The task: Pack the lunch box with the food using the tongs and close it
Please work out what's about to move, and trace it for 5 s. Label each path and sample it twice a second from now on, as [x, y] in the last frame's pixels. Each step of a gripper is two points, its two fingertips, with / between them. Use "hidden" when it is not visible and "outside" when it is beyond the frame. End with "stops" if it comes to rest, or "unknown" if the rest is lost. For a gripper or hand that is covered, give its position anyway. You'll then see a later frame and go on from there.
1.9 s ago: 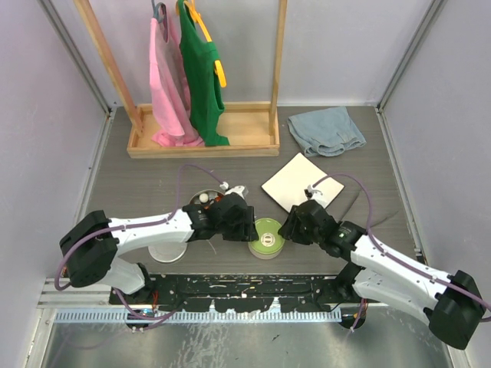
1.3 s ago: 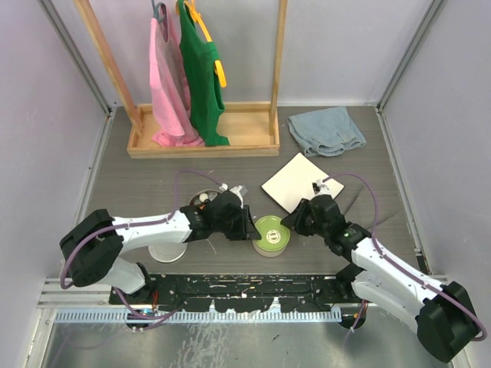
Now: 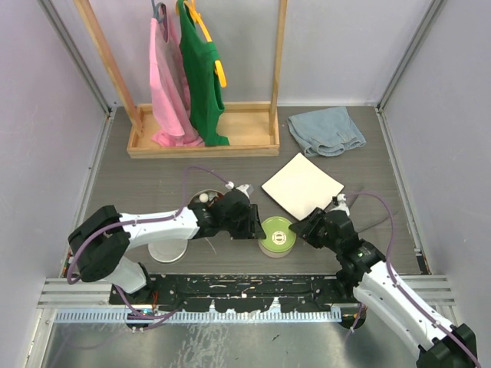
round silver lid: [168, 243] [168, 243] [168, 243] [168, 243] [170, 243] [176, 244] [182, 245] [184, 247] stops
robot's left gripper: [254, 237]/[264, 237] [226, 217]/[250, 220] [161, 212]/[187, 203] [139, 228]/[160, 208] [144, 244]/[160, 221] [156, 243]/[170, 220] [161, 243]/[174, 224] [163, 246]/[175, 227] [163, 253]/[174, 235] [164, 254]/[175, 235] [166, 245]/[175, 229]
robot's right gripper: [291, 227]/[298, 232] [294, 208]/[307, 213] [266, 210]/[279, 213] [220, 240]/[237, 237] [204, 240]/[221, 238] [192, 246]/[209, 245] [193, 243]/[207, 245] [195, 245]/[208, 248] [197, 248]/[208, 250] [195, 246]/[208, 248] [196, 241]/[209, 244]

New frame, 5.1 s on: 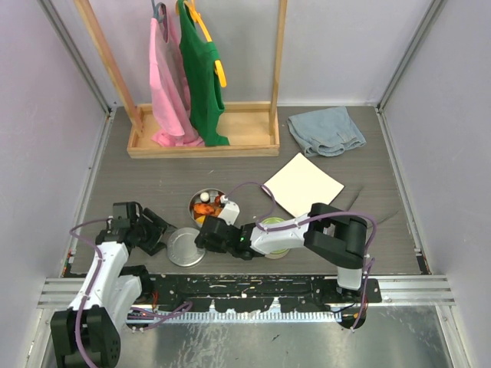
robot's left gripper: [166, 245]/[175, 229] [166, 248]/[176, 231] [166, 257]/[177, 238] [170, 256]/[180, 239] [166, 252]/[177, 233] [168, 248]/[176, 235] [168, 249]/[176, 236] [170, 247]/[175, 239] [168, 243]/[174, 236] [168, 241]/[177, 228] [167, 248]/[177, 233]
robot's right gripper: [196, 241]/[208, 243] [196, 241]/[210, 243] [201, 244]/[213, 246] [199, 246]/[211, 248] [205, 236]/[219, 238] [199, 240]/[211, 240] [200, 236]/[213, 237] [200, 234]/[211, 235] [202, 235]/[210, 235] [189, 235]/[198, 235] [196, 256]/[210, 256]

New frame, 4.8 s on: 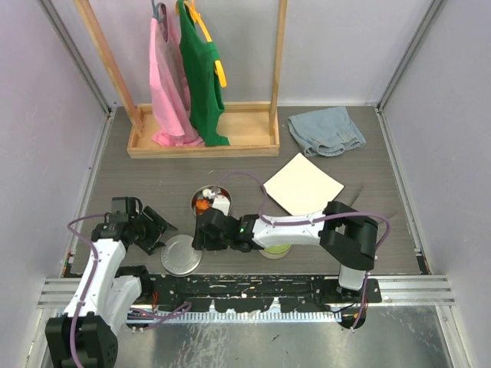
round silver lid: [181, 255] [181, 255] [181, 255] [181, 255] [181, 255] [181, 255] [181, 255] [185, 254] [207, 246] stops
round metal tin with food: [211, 205] [211, 205] [211, 205] [211, 205] [218, 203] [226, 200] [231, 198] stops
robot's left gripper: [165, 244]/[175, 229] [167, 249]/[178, 234] [175, 251]/[187, 238] [174, 229]/[190, 215] [195, 216]/[212, 202] [208, 209]/[225, 196] [152, 246]/[173, 226] [162, 259]/[182, 238] [187, 252]/[204, 234] [185, 249]/[200, 241] [187, 250]/[196, 246]
robot's right gripper: [193, 245]/[206, 244] [195, 255]/[209, 257] [201, 246]/[216, 248] [223, 222]/[238, 224] [231, 216]/[246, 219] [229, 232]/[243, 233] [206, 256]/[220, 255] [204, 257]/[219, 255] [220, 243]/[236, 244] [224, 241]/[237, 242] [218, 243]/[228, 243]

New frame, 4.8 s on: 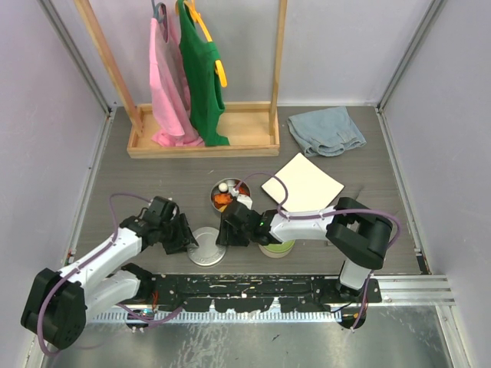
round silver lid: [206, 246] [207, 246] [207, 244] [206, 241] [205, 237] [206, 230] [213, 215] [223, 197] [220, 195] [224, 195] [228, 195]
robot's left gripper: [186, 250]/[197, 245] [187, 250]/[194, 247] [188, 246]/[192, 244] [186, 243]/[191, 241] [185, 237]/[190, 235] [184, 230]/[189, 228] [190, 217]/[195, 215] [211, 190]/[215, 188] [223, 188]/[227, 187] [225, 189]/[229, 187] [230, 193]/[234, 191]
robot's right gripper: [217, 243]/[228, 243] [220, 242]/[227, 243] [223, 242]/[229, 243] [222, 240]/[228, 240] [221, 234]/[227, 235] [221, 230]/[227, 230] [227, 218]/[232, 219] [240, 192]/[246, 194] [233, 189]/[240, 192] [236, 186]/[248, 189] [239, 191]/[256, 194]

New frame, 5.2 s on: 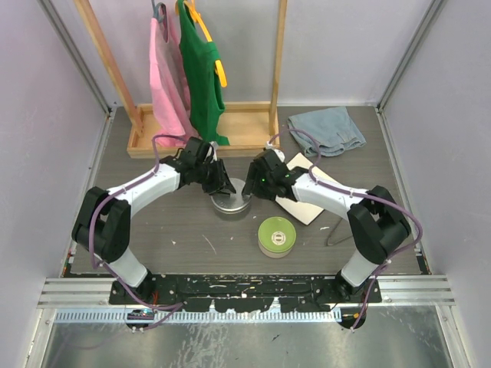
round silver lid: [231, 195] [234, 195] [234, 195] [233, 195] [232, 195] [232, 194] [227, 197] [222, 205] [217, 213] [223, 215] [222, 217]
round metal tin with food: [231, 198] [231, 198] [231, 198] [232, 198] [232, 198] [232, 198] [228, 200] [222, 208] [218, 216] [223, 219] [222, 220]
robot's left gripper: [231, 193]/[235, 192] [228, 190]/[236, 187] [204, 195]/[226, 187] [210, 199]/[224, 193] [213, 197]/[222, 193] [213, 198]/[219, 194] [209, 202]/[215, 198] [194, 220]/[205, 215] [199, 210]/[212, 205] [202, 211]/[212, 206] [193, 221]/[208, 213]
robot's right gripper: [244, 192]/[259, 195] [248, 194]/[261, 199] [245, 195]/[258, 199] [241, 194]/[254, 198] [239, 194]/[252, 197] [239, 193]/[251, 196] [235, 195]/[247, 197] [223, 212]/[237, 212] [222, 200]/[232, 202] [223, 199]/[235, 200] [235, 217]/[246, 217]

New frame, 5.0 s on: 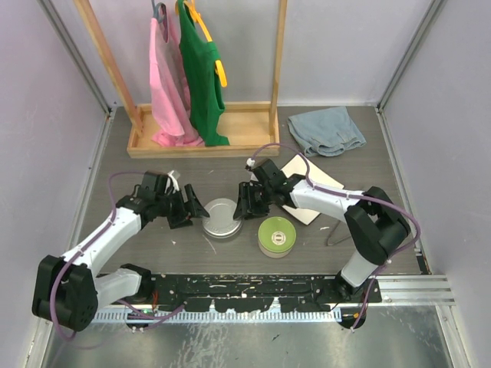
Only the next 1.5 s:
robot's left gripper: [193, 223]/[208, 215] [197, 230]/[203, 226] [170, 213]/[187, 205] [123, 195]/[150, 181]
robot's right gripper: [235, 218]/[245, 218] [233, 217]/[237, 217] [250, 191]/[268, 191] [340, 155]/[368, 168]

